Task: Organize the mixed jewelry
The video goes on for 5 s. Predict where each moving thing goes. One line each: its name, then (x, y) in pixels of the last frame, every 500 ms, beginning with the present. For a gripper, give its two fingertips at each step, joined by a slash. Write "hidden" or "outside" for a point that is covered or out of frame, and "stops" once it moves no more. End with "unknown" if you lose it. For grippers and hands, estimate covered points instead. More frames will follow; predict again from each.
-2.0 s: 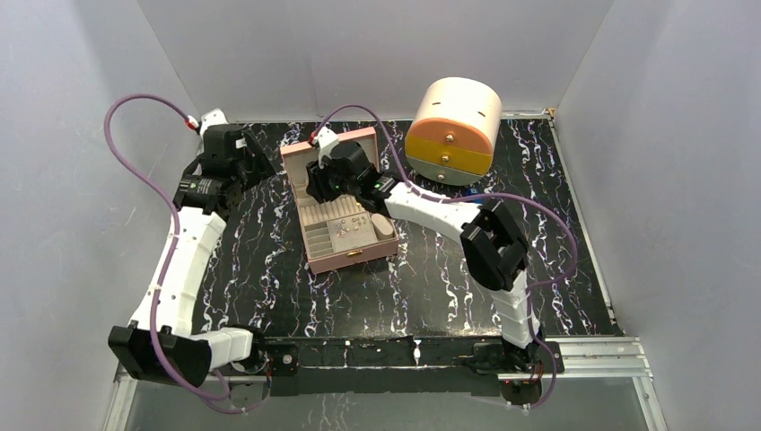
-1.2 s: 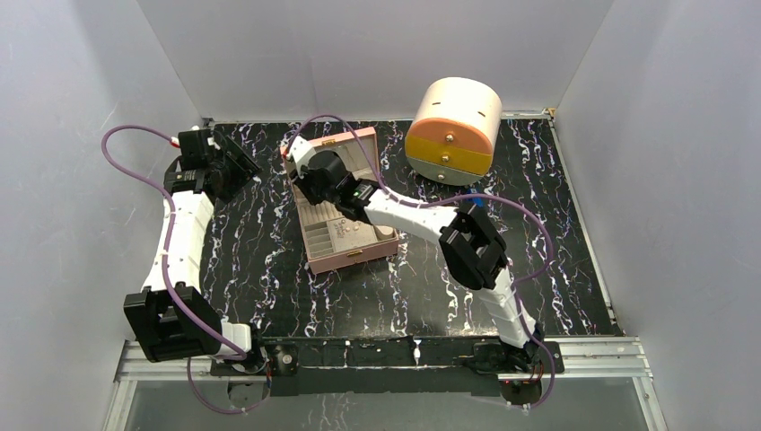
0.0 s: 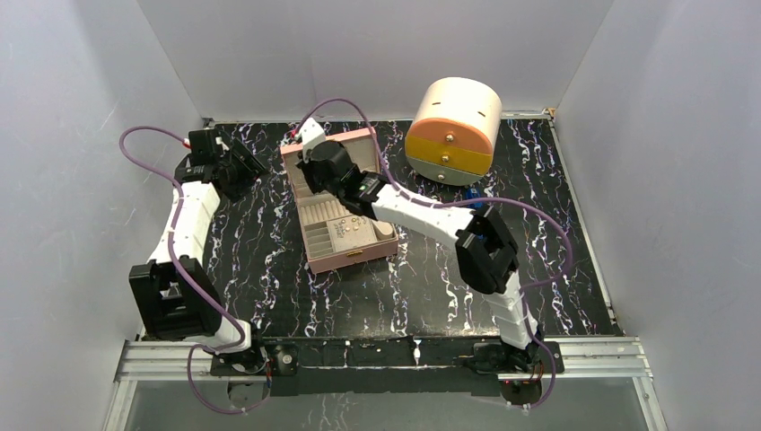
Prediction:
pink jewelry box: (340, 202) (340, 202) (340, 202) (344, 216) (347, 225) (348, 226) (348, 227) (350, 226) (355, 222) (358, 215) (359, 207)
thin silver necklace: hidden hidden (319, 181) (321, 180) (328, 181) (344, 184) (361, 187) (372, 186) (378, 177) (383, 167) (387, 159)
robot's left gripper: (251, 188)/(268, 171) (268, 187)/(282, 171) (288, 173)/(297, 162) (300, 199)/(309, 189) (284, 184)/(296, 172) (261, 204)/(283, 187) (302, 251)/(323, 236) (313, 255)/(326, 241) (318, 247)/(327, 234) (318, 215)/(325, 197) (316, 186)/(321, 165)
robot's right gripper: (307, 170)/(307, 170) (318, 163)/(318, 163) (317, 167)/(317, 167) (315, 157)/(315, 157) (318, 162)/(318, 162) (339, 158)/(339, 158) (362, 159)/(362, 159) (370, 161)/(370, 161) (376, 158)/(376, 158) (386, 145)/(386, 145) (388, 141)/(388, 141)

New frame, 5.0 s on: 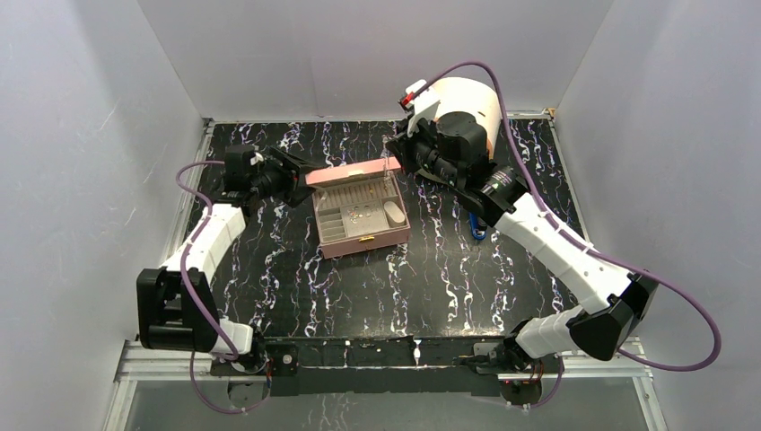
pink jewelry box: (359, 207) (358, 199) (358, 193) (357, 187) (357, 181) (357, 181) (357, 183) (359, 191) (359, 201) stops
thin silver necklace: (386, 160) (393, 151) (393, 147) (390, 148) (384, 151) (376, 160) (367, 172) (367, 179) (364, 185) (355, 194) (346, 208)
robot's left gripper: (316, 188)/(321, 166) (316, 172)/(320, 150) (315, 163)/(318, 135) (312, 151)/(314, 123) (301, 147)/(307, 122) (279, 154)/(286, 141) (323, 165)/(328, 156) (337, 188)/(341, 180) (297, 210)/(306, 199) (249, 175)/(277, 163) (317, 177)/(333, 185)
robot's right gripper: (388, 142)/(388, 142) (395, 130)/(395, 130) (394, 126)/(394, 126) (391, 127)/(391, 127) (388, 136)/(388, 136) (377, 150)/(377, 150) (368, 160)/(368, 160) (369, 163)/(369, 163) (365, 173)/(365, 173) (354, 181)/(354, 181) (344, 194)/(344, 194)

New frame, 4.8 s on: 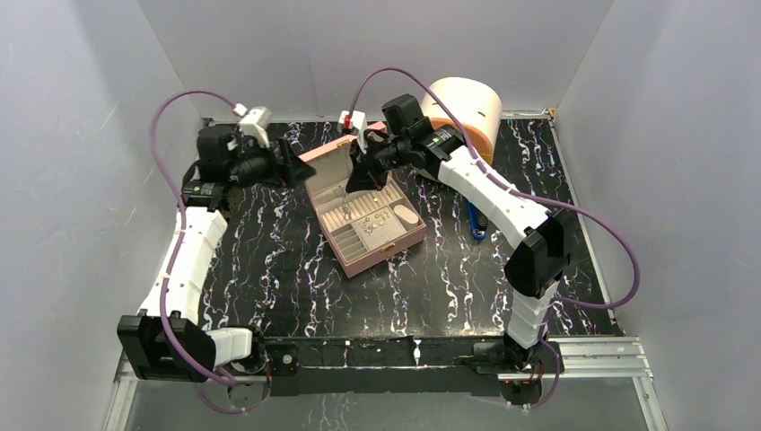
thin silver necklace: (346, 205) (345, 213) (343, 213) (342, 211) (340, 209) (337, 210) (335, 210) (335, 209) (333, 207) (329, 196) (325, 183)
robot's left gripper: (296, 168)/(316, 170) (326, 185)/(338, 196) (338, 192)/(344, 200) (342, 202)/(343, 203) (339, 196)/(340, 197) (335, 190)/(336, 192) (334, 193)/(335, 195) (334, 192)/(335, 193) (334, 191)/(335, 192) (327, 186)/(328, 187) (321, 173)/(323, 174)
robot's right gripper: (346, 189)/(346, 189) (344, 202)/(344, 202) (341, 201)/(341, 201) (340, 200)/(340, 200) (345, 202)/(347, 193) (347, 200)/(351, 190) (336, 192)/(339, 182) (333, 196)/(337, 184) (330, 199)/(332, 193) (333, 192)/(333, 192) (329, 169)/(329, 169)

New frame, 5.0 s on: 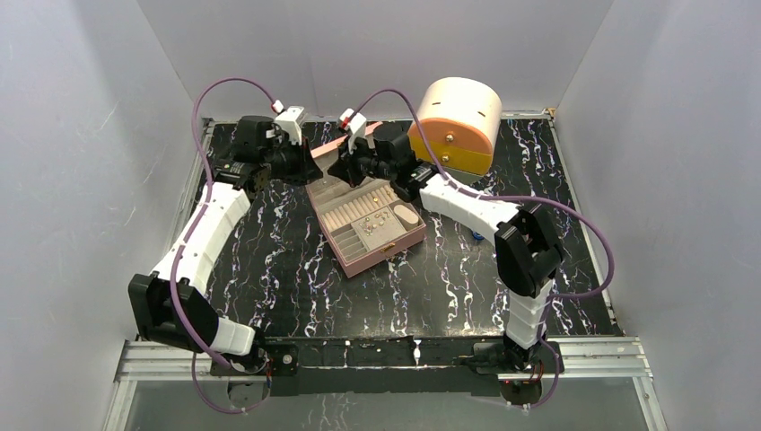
thin silver necklace: (325, 182) (321, 175) (320, 173) hidden hidden hidden (339, 161) (340, 161) (339, 161) hidden (342, 163)
robot's left gripper: (321, 173)/(323, 174) (312, 167)/(314, 167) (311, 165)/(314, 165) (312, 165)/(315, 165) (309, 164)/(312, 163) (303, 165)/(307, 164) (311, 166)/(322, 164) (300, 160)/(331, 156) (315, 161)/(333, 158) (316, 174)/(331, 171) (321, 169)/(333, 167)
robot's right gripper: (330, 169)/(330, 169) (324, 163)/(324, 163) (323, 161)/(323, 161) (324, 161)/(324, 161) (324, 160)/(324, 160) (333, 155)/(334, 155) (336, 162)/(340, 161) (346, 174)/(358, 176) (341, 179)/(354, 186) (337, 179)/(348, 187) (343, 190)/(343, 190)

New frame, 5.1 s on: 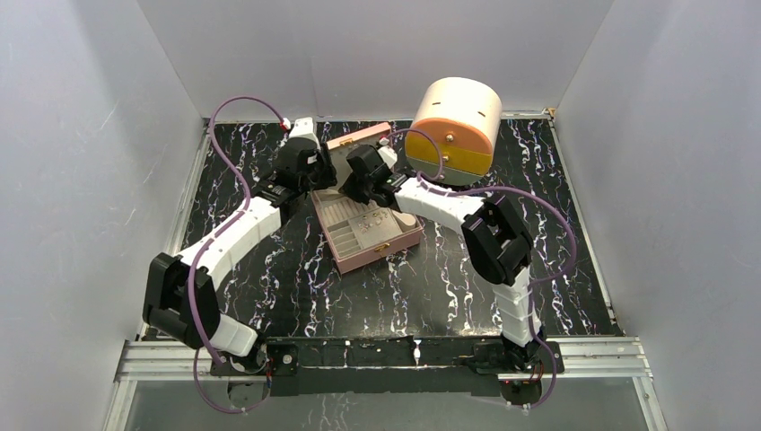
robot's right gripper: (344, 190)/(344, 190) (344, 193)/(344, 193) (345, 189)/(347, 189) (348, 182)/(355, 185) (340, 180)/(355, 187) (339, 181)/(350, 188) (342, 184)/(351, 192) (345, 177)/(353, 186) (342, 181)/(344, 184) (345, 184)/(345, 184) (348, 175)/(348, 175)

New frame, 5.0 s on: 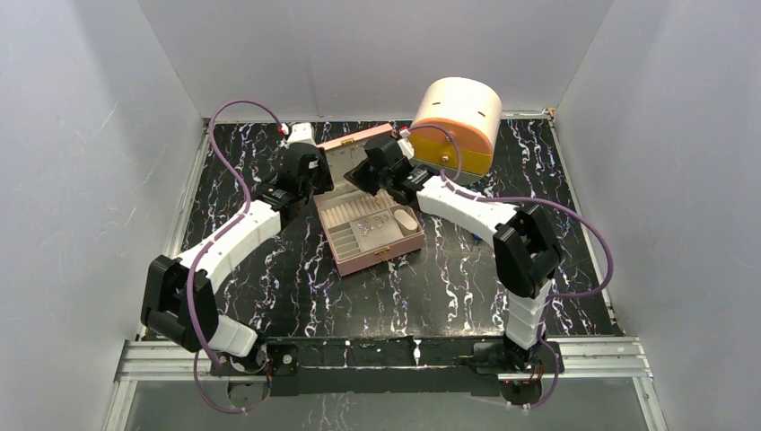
pink jewelry box: (363, 200) (363, 200) (363, 200) (363, 203) (367, 216) (370, 225) stops
robot's left gripper: (314, 177)/(327, 174) (326, 168)/(352, 169) (337, 133)/(366, 145) (347, 144)/(370, 158) (355, 167)/(375, 182) (356, 205)/(375, 214) (327, 213)/(352, 209) (320, 244)/(344, 232) (322, 254)/(341, 244) stops
robot's right gripper: (348, 175)/(348, 175) (384, 162)/(395, 171) (394, 170)/(413, 177) (399, 175)/(418, 182) (400, 183)/(418, 191) (409, 219)/(428, 228) (420, 231)/(440, 238) (410, 219)/(431, 224) (410, 226)/(428, 230) stops

